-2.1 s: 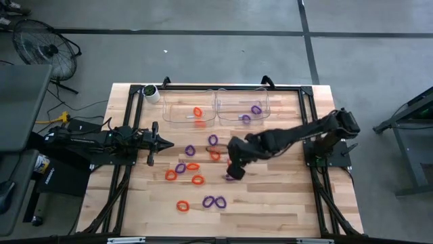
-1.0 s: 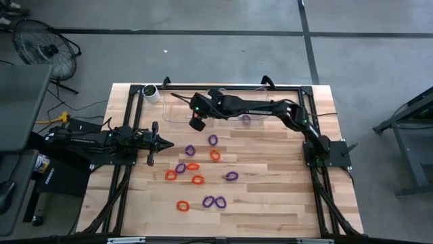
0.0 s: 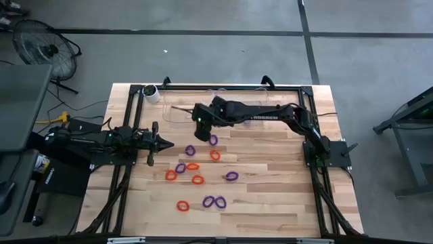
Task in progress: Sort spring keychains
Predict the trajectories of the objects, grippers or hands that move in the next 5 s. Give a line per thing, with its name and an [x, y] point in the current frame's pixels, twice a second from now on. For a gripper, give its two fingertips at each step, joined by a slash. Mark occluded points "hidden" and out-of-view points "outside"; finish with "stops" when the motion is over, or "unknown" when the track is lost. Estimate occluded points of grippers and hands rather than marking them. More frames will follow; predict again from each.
robot's right gripper: [202, 122]/[206, 114] [219, 166]/[221, 158] [234, 184]/[233, 175] [235, 182]/[234, 173] [234, 184]/[232, 176] [234, 181]/[232, 175] [233, 175]/[233, 174] [225, 150]/[225, 150] [229, 126]/[229, 126] [245, 110]/[245, 110] [246, 110]/[250, 104]

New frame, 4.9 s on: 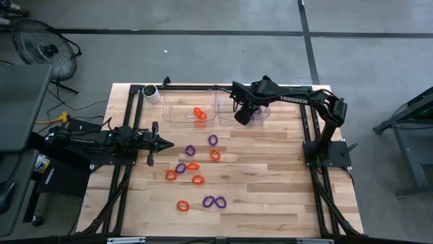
robot's right gripper: [247, 109]/[250, 105] [230, 131]/[231, 124] [221, 142]/[226, 138] [215, 142]/[221, 140] [211, 141]/[219, 139] [212, 138]/[222, 137] [210, 140]/[219, 138] [212, 139]/[222, 137] [215, 140]/[225, 139] [214, 140]/[224, 140] [216, 142]/[226, 142]

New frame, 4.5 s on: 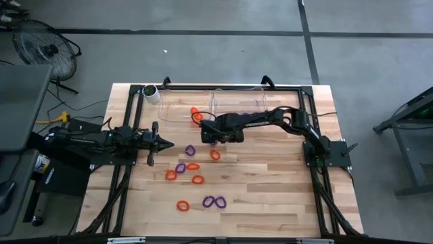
robot's right gripper: [214, 140]/[224, 140] [216, 142]/[226, 142] [219, 144]/[229, 143] [226, 153]/[236, 148] [224, 157]/[233, 153] [225, 156]/[231, 154] [227, 156]/[228, 155] [229, 153]/[229, 153] [231, 140]/[231, 140] [240, 111]/[240, 111] [245, 100]/[247, 97]

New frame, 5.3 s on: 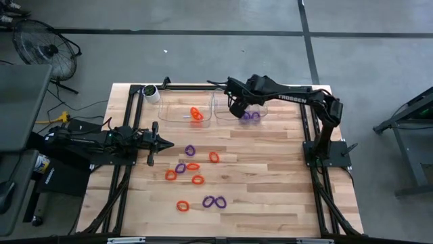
orange spring keychain: [214, 157] [214, 157] hidden hidden hidden hidden hidden [214, 157] hidden hidden [199, 108]
robot's right gripper: [241, 99]/[246, 93] [228, 124]/[229, 115] [224, 156]/[227, 147] [222, 157]/[228, 151] [216, 155]/[223, 150] [217, 160]/[222, 154] [222, 159]/[224, 157] [224, 158]/[224, 158] [221, 149]/[221, 149] [212, 123]/[212, 123] [204, 105]/[204, 105]

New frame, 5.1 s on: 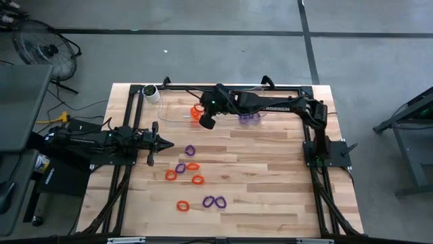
robot's right gripper: [202, 105]/[202, 105] [200, 109]/[201, 106] [196, 111]/[201, 101] [205, 141]/[209, 130] [223, 181]/[222, 170] [223, 200]/[219, 189] [222, 204]/[219, 193] [222, 204]/[221, 194] [223, 199]/[222, 197] [226, 192]/[226, 192] [234, 161]/[234, 161]

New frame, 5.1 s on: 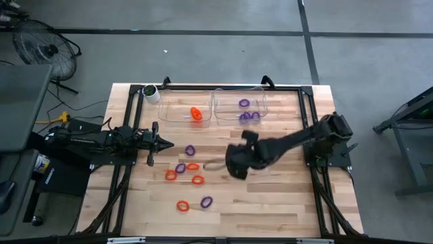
robot's right gripper: [236, 152]/[236, 152] [242, 117]/[242, 117] [247, 106]/[248, 106] [243, 109]/[248, 107] [227, 123]/[233, 118] [220, 163]/[221, 156] [215, 203]/[212, 195] [214, 212]/[209, 204] [213, 209]/[209, 202] stops

